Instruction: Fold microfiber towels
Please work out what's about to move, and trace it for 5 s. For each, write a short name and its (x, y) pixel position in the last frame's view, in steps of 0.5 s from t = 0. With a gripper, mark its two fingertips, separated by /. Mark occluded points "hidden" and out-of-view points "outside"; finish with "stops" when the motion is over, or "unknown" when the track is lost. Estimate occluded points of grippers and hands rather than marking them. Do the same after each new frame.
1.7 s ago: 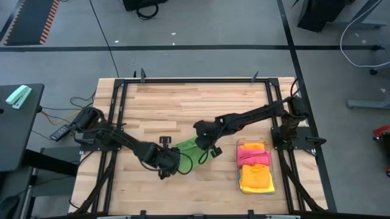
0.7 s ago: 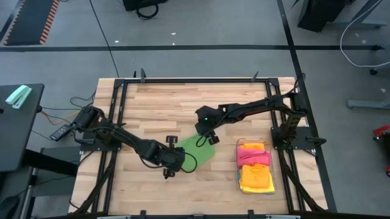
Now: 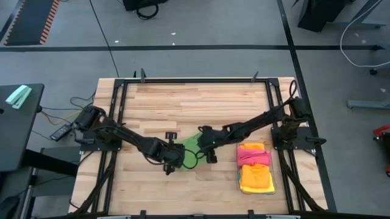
green microfiber towel: (191, 151) (193, 149) (195, 147) (196, 145) (196, 145) (196, 145) (194, 147) (191, 151) (191, 151) (192, 153) (195, 162)
robot's left gripper: (179, 150)/(179, 152) (173, 149)/(173, 150) (176, 151)/(176, 152) (184, 157)/(183, 160) (186, 157)/(181, 164) (186, 154)/(181, 159) (183, 158)/(183, 159) (186, 167)/(186, 168) (188, 168)/(188, 169) (187, 168)/(187, 169) (190, 187)/(189, 188)
robot's right gripper: (198, 151)/(197, 144) (196, 154)/(196, 147) (198, 151)/(194, 146) (197, 148)/(194, 143) (202, 157)/(201, 152) (202, 163)/(201, 157) (200, 169)/(198, 163) (201, 175)/(199, 165) (200, 171)/(198, 160) (202, 167)/(202, 164) (209, 188)/(209, 187)

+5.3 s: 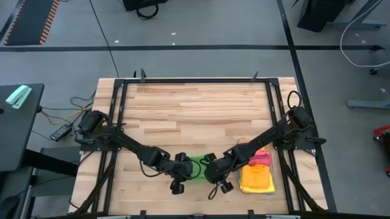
green microfiber towel: (196, 168) (196, 169) (197, 168) (197, 167) (198, 166) (198, 166) (197, 164) (197, 162) (197, 160) stops
robot's left gripper: (190, 181)/(190, 182) (184, 173)/(184, 175) (182, 167)/(182, 168) (180, 161)/(180, 162) (185, 163)/(184, 163) stops
robot's right gripper: (211, 182)/(211, 181) (208, 171)/(207, 170) (206, 165)/(206, 164) (205, 162)/(205, 161) (205, 162)/(203, 159) (203, 159)/(203, 158) (203, 158)/(203, 157) (197, 152)/(197, 152) (198, 152)/(197, 150) (197, 148)/(195, 142) (196, 146)/(194, 139)

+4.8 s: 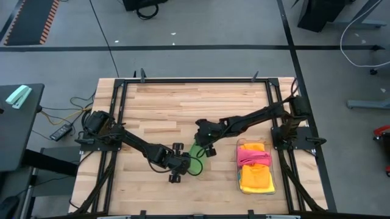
robot's right gripper: (196, 145)/(194, 139) (197, 161)/(194, 155) (193, 164)/(191, 159) (193, 160)/(191, 154) (197, 155)/(195, 149) (197, 150)/(195, 144) (199, 148)/(196, 143) (208, 167)/(202, 160) (207, 161)/(198, 154) (200, 158)/(192, 153) (199, 160)/(192, 156)

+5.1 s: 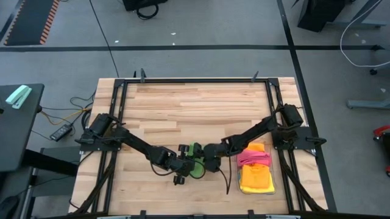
green microfiber towel: (197, 160) (196, 160) (196, 160) (199, 162) (205, 167) (216, 171) (232, 179) (242, 180) (251, 167) (253, 171) (254, 175)
robot's left gripper: (191, 164)/(190, 166) (188, 165)/(188, 166) (180, 165)/(180, 167) (180, 164)/(180, 166) (179, 163)/(179, 165) (181, 164)/(181, 166) (186, 164)/(186, 165) stops
robot's right gripper: (198, 161)/(192, 157) (196, 159)/(194, 157) (198, 159)/(197, 158) (201, 161)/(200, 160) (209, 168)/(207, 167) (217, 169)/(216, 168) (234, 180)/(233, 179) (243, 183)/(243, 181) (253, 167)/(254, 165) (258, 169)/(258, 167) (254, 185)/(254, 182)

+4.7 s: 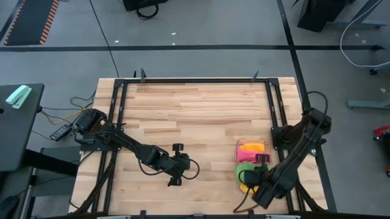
green microfiber towel: (253, 173) (254, 177) (255, 181) (256, 183) (257, 182) stops
robot's right gripper: (256, 175)/(256, 173) (257, 188)/(256, 184) (258, 194)/(259, 186) (254, 193)/(254, 184) (257, 186)/(257, 179) (257, 184)/(257, 178) (258, 185)/(259, 179) (260, 190)/(261, 186) (262, 185)/(263, 181) (245, 183)/(245, 181) (233, 169)/(233, 166)

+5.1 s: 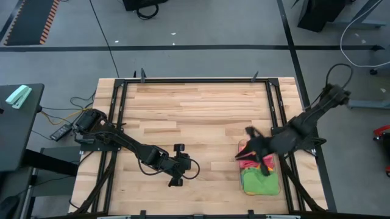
robot's left gripper: (191, 165)/(191, 166) (191, 165)/(190, 166) (191, 165)/(190, 166) (191, 165)/(191, 166) (191, 165)/(191, 166) (191, 165)/(191, 166) (192, 168)/(192, 170) (205, 164)/(205, 166) (194, 170)/(194, 171) (175, 176)/(174, 178) (145, 170)/(144, 172)
robot's right gripper: (236, 162)/(235, 159) (250, 139)/(249, 136) (251, 129)/(251, 127) (244, 123)/(243, 121) stops

